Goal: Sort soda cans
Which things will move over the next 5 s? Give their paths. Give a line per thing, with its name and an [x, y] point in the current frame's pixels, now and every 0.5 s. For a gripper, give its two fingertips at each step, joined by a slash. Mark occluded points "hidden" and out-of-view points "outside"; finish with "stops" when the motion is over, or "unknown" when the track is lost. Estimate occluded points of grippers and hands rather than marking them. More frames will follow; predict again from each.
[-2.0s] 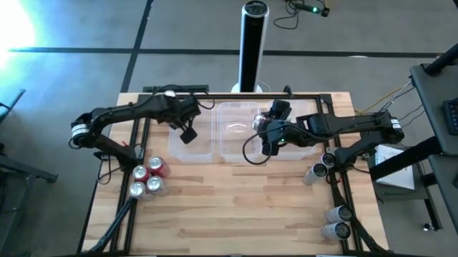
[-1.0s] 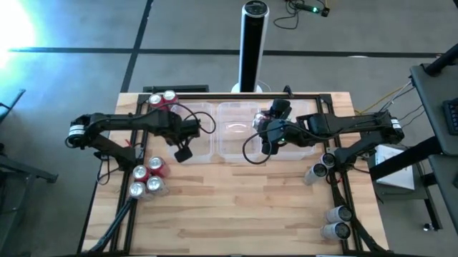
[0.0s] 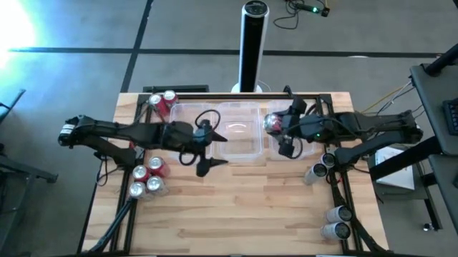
silver soda can: [274, 124] [265, 131] [255, 138] [247, 144] [247, 146] [250, 151] [249, 158] [257, 156] [279, 139] hidden hidden
left gripper: [228, 141]/[228, 162] [237, 141]/[237, 162] [245, 141]/[246, 163] [253, 141]/[254, 163] [254, 142]/[255, 163] [252, 147]/[253, 167] [253, 152]/[255, 170] [250, 153]/[250, 172] [233, 150]/[230, 172] [216, 150]/[212, 174] [210, 151]/[205, 175]
right gripper: [276, 115]/[271, 133] [264, 122]/[261, 141] [253, 129]/[251, 149] [243, 134]/[243, 155] [243, 135]/[243, 156] [246, 136]/[245, 158] [249, 144]/[248, 164] [256, 145]/[257, 164] [277, 131]/[278, 148] [289, 117]/[289, 134] [290, 116]/[289, 132]

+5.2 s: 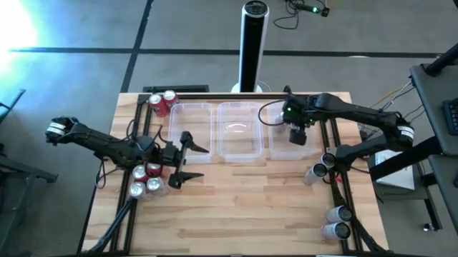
left gripper: [210, 151]/[205, 175] [210, 151]/[205, 175] [210, 151]/[205, 175] [208, 150]/[203, 174] [203, 148]/[199, 171] [198, 146]/[193, 169] [186, 153]/[178, 175] [175, 165]/[163, 184] [172, 165]/[159, 184] [175, 166]/[162, 185] [178, 167]/[165, 185]
right gripper: [291, 116]/[289, 133] [292, 119]/[289, 134] [292, 118]/[289, 136] [284, 120]/[280, 142] [264, 130]/[262, 151] [244, 143]/[244, 165] [221, 168]/[222, 191] [193, 182]/[190, 204] [177, 185]/[171, 206] [174, 188]/[170, 209] [186, 184]/[182, 206]

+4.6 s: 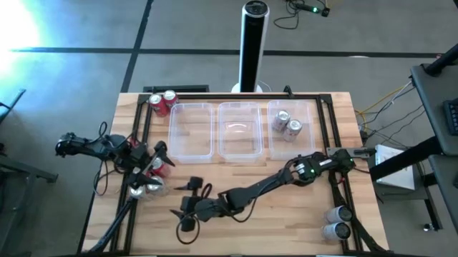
left gripper: [175, 166]/[162, 185] [178, 168]/[166, 185] [180, 169]/[169, 187] [182, 170]/[171, 188] [184, 168]/[174, 186] [188, 166]/[175, 181] [172, 186]/[150, 202] [177, 154]/[168, 176] [178, 129]/[177, 152] [181, 103]/[188, 123] [184, 98]/[192, 116]
right gripper: [174, 188]/[170, 210] [189, 183]/[186, 205] [206, 180]/[203, 203] [216, 189]/[215, 213] [220, 187]/[219, 212] [223, 190]/[220, 215] [224, 188]/[222, 215] [229, 151]/[225, 174] [242, 129]/[239, 153] [253, 96]/[251, 121] [251, 88]/[247, 111]

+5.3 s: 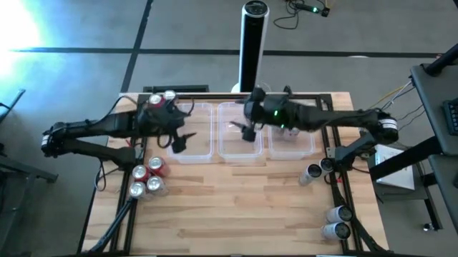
silver soda can: [157, 186] [157, 186] [157, 186] [157, 186] [157, 186] [157, 186] hidden hidden hidden [210, 144] [223, 140]
left gripper: [192, 114]/[197, 133] [182, 133]/[181, 154] [174, 154]/[164, 175] [167, 173]/[150, 193] [164, 176]/[149, 192] [164, 179]/[152, 194] [164, 181]/[152, 194] [163, 182]/[152, 195] [177, 161]/[175, 175] [200, 138]/[204, 152] [215, 134]/[216, 148]
right gripper: [235, 101]/[230, 121] [234, 116]/[230, 137] [236, 127]/[234, 150] [240, 137]/[238, 159] [242, 138]/[241, 160] [242, 138]/[241, 160] [241, 136]/[240, 158] [241, 134]/[239, 156] [234, 139]/[233, 161] [225, 141]/[225, 163] [221, 131]/[218, 150]

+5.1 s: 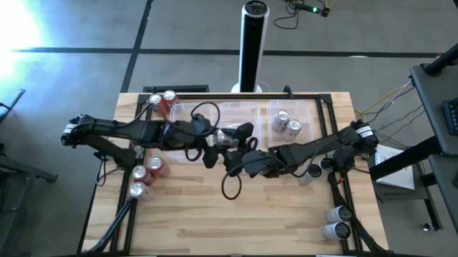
silver soda can: [225, 139] [228, 137] [228, 147] [225, 154] [220, 156] [218, 156] [222, 153] [225, 151] [227, 150] [243, 145] [276, 137]
left gripper: [216, 133]/[217, 147] [220, 128]/[219, 149] [214, 133]/[213, 156] [214, 139]/[212, 163] [221, 144]/[219, 168] [227, 146]/[224, 169] [229, 145]/[227, 164] [231, 144]/[230, 161] [230, 143]/[230, 161] [221, 135]/[225, 157] [190, 116]/[199, 137]
right gripper: [220, 129]/[218, 148] [222, 126]/[218, 146] [220, 135]/[218, 158] [217, 142]/[216, 166] [213, 144]/[211, 167] [213, 145]/[211, 167] [219, 143]/[218, 163] [224, 141]/[223, 160] [226, 142]/[226, 158] [242, 137]/[243, 153] [273, 129]/[279, 145]

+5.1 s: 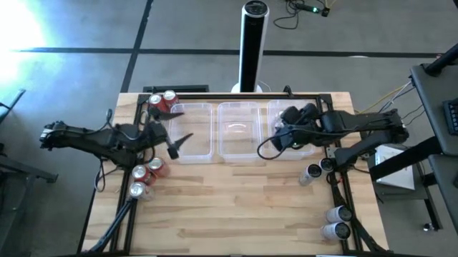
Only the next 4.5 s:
left gripper: [184, 113]/[193, 133] [170, 104]/[181, 122] [172, 105]/[182, 123] [172, 106]/[183, 123] [173, 106]/[184, 124] [174, 107]/[185, 125] [175, 108]/[186, 126] [176, 108]/[187, 126] [177, 109]/[188, 127] [179, 111]/[190, 128]
right gripper: [279, 128]/[286, 143] [278, 131]/[285, 146] [287, 129]/[281, 143] [287, 127]/[281, 142] [286, 127]/[281, 142] [285, 126]/[280, 142] [285, 126]/[280, 142] [287, 125]/[282, 145] [292, 126]/[286, 148] [299, 128]/[293, 151]

